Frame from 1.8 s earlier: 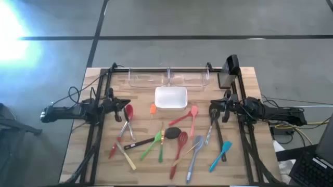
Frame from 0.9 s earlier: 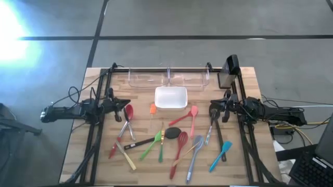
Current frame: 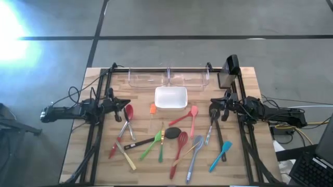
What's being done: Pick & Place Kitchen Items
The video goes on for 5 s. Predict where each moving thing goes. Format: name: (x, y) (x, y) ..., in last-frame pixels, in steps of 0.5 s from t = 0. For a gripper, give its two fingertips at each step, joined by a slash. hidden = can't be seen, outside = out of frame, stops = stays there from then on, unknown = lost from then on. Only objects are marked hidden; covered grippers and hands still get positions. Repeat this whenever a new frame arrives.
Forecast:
knife with patterned handle: (211, 128) (211, 128) (211, 128) (211, 128) (211, 128) (211, 128) (211, 128) (210, 128) (209, 129) (208, 130) (205, 121)
black slotted spoon: (219, 129) (219, 129) (219, 129) (219, 129) (219, 129) (219, 129) (219, 129) (220, 130) (224, 133) (228, 135) (228, 135)
robot's right gripper: (210, 100)/(210, 100) (211, 99)/(211, 99) (215, 101)/(215, 100) (207, 109)/(207, 109) (211, 119)/(211, 119) (211, 122)/(210, 118) (213, 126)/(211, 120) (213, 131)/(210, 127) (211, 131)/(209, 128) (211, 130)/(211, 129) (213, 123)/(213, 123)

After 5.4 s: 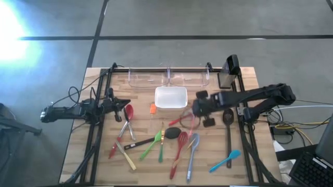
knife with patterned handle: (200, 109) (183, 93) (178, 92) (178, 92) (175, 95) stops
robot's right gripper: (196, 110)/(196, 109) (179, 94)/(179, 93) (179, 92)/(179, 92) (177, 92)/(177, 91) (174, 94)/(174, 94) (171, 98)/(171, 97) (172, 97)/(172, 97) (173, 99)/(172, 98) (175, 100)/(173, 95) (179, 95)/(179, 89) (199, 106)/(200, 102)

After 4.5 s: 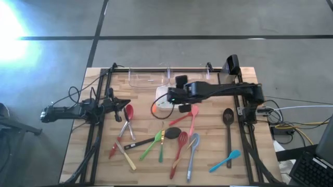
turquoise spatula: (226, 160) (226, 160) (226, 160) (226, 160) (226, 160) (226, 160) hidden hidden hidden hidden (196, 74)
robot's right gripper: (179, 95)/(179, 89) (199, 106)/(200, 102) (215, 126)/(216, 122) (219, 149)/(219, 145) (222, 159)/(222, 155) (223, 166)/(223, 162) (224, 166)/(223, 162) (229, 160)/(229, 159) (215, 127)/(215, 126) (198, 91)/(198, 91) (186, 71)/(186, 70)

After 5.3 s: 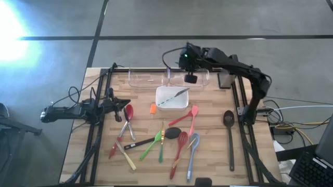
turquoise spatula: (191, 67) (189, 70) (189, 76) (188, 76) (187, 77) stops
robot's right gripper: (186, 67)/(186, 66) (186, 71)/(186, 70) (186, 77)/(186, 76) (185, 77)/(185, 77) (184, 79)/(184, 78) (183, 79)/(184, 77) (184, 76)/(185, 73) (186, 70)/(187, 68) (192, 83)/(192, 81) (209, 109)/(210, 107) (229, 123)/(232, 121)

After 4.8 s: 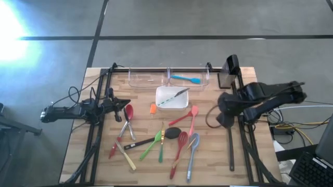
black slotted spoon: (230, 138) (230, 138) (230, 138) (230, 138) (231, 138) (232, 138) (232, 136) (228, 130) (223, 124) (213, 119) (194, 115)
robot's right gripper: (225, 117)/(226, 116) (227, 130)/(232, 127) (229, 134)/(235, 130) (225, 138)/(230, 134) (229, 140)/(234, 136) (231, 138)/(235, 135) (230, 139)/(235, 135) (231, 140)/(235, 137) (229, 133)/(229, 133) (205, 108)/(205, 108) (186, 108)/(186, 107)

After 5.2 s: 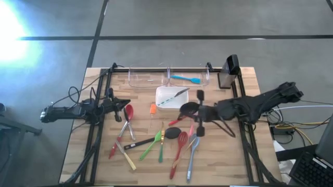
black slotted spoon: (187, 113) (176, 114) (178, 114) (175, 107) (170, 102) (165, 101) (164, 99) (160, 85) (153, 61) (155, 59) (156, 62)
robot's left gripper: (131, 102)/(131, 102) (130, 100)/(130, 101) (139, 104)/(139, 107) (157, 109)/(156, 115) (168, 109)/(167, 115) (168, 107)/(168, 108) (166, 104)/(166, 104) (158, 81)/(158, 81) (148, 63)/(148, 63) (150, 64)/(151, 64) (150, 68)/(151, 68)
robot's right gripper: (179, 113)/(179, 113) (171, 119)/(171, 118) (172, 119)/(172, 119) (169, 113)/(168, 113) (162, 107)/(162, 107) (160, 107)/(160, 106) (170, 110)/(169, 107) (184, 121)/(183, 119) (183, 126)/(183, 125) stops

